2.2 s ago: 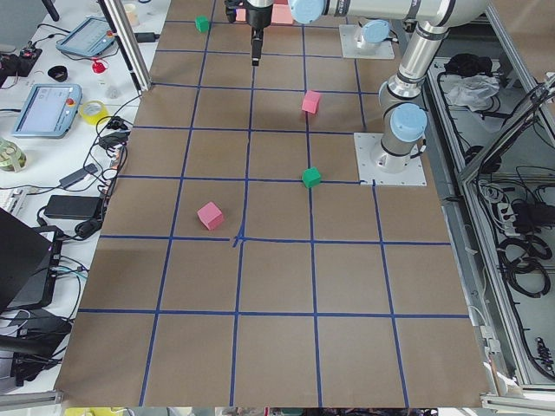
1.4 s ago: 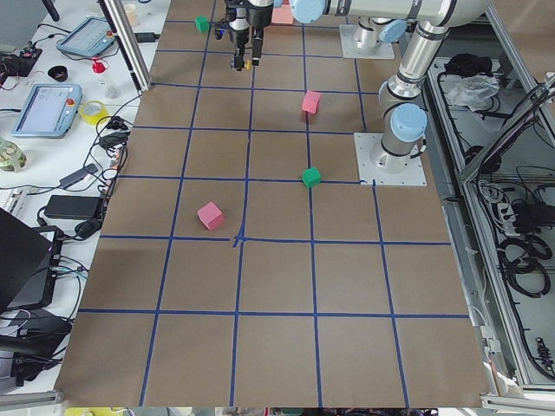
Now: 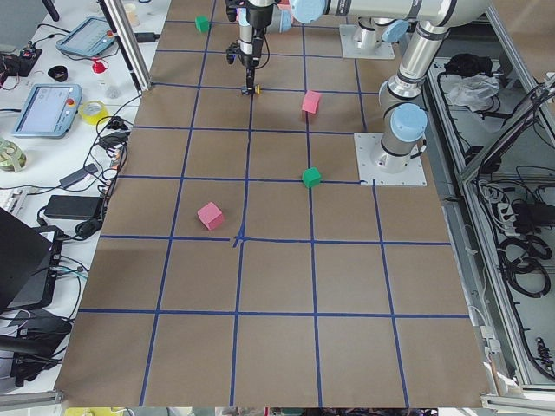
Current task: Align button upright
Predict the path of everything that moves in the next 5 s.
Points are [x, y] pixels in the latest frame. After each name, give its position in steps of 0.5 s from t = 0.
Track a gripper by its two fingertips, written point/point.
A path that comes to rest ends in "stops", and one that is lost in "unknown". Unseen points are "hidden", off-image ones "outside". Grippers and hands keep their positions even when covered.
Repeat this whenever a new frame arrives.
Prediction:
robot's left gripper: [256, 66]/[256, 48] [256, 66]/[256, 48] [261, 70]/[261, 53] [266, 71]/[266, 54] [263, 84]/[262, 69] [263, 92]/[263, 78] [258, 99]/[258, 87] [256, 99]/[257, 87] [256, 96]/[257, 84] [254, 96]/[256, 86] [252, 93]/[253, 87]
robot's right gripper: [251, 94]/[252, 87] [249, 80]/[250, 69] [255, 35]/[256, 24] [268, 4]/outside outside stops

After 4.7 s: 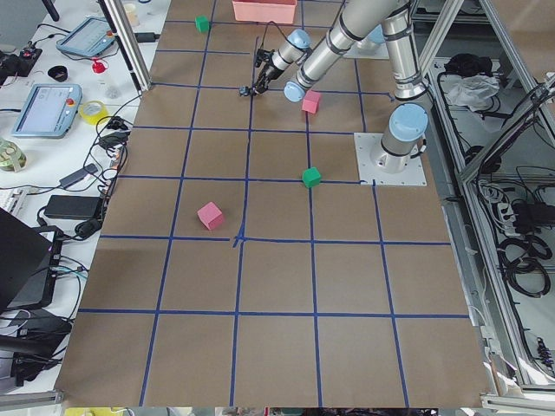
yellow-capped push button: [248, 91] [243, 86] [234, 80] hidden hidden hidden hidden hidden hidden hidden [250, 84]
robot's left gripper: [254, 95]/[255, 87] [249, 90]/[250, 84] [237, 80]/[236, 74] [246, 77]/[242, 71] [248, 67]/[240, 62] [254, 71]/[246, 68] [256, 79]/[248, 76] [255, 80]/[246, 77] [254, 73]/[236, 65] [242, 85]/[230, 70] [239, 81]/[239, 62]

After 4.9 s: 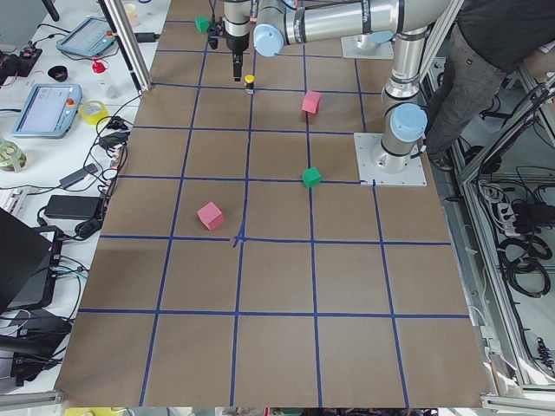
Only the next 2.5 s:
robot's left gripper: [237, 82]/[236, 64] [247, 70]/[250, 53] [263, 68]/[265, 52] [270, 69]/[272, 52] stops

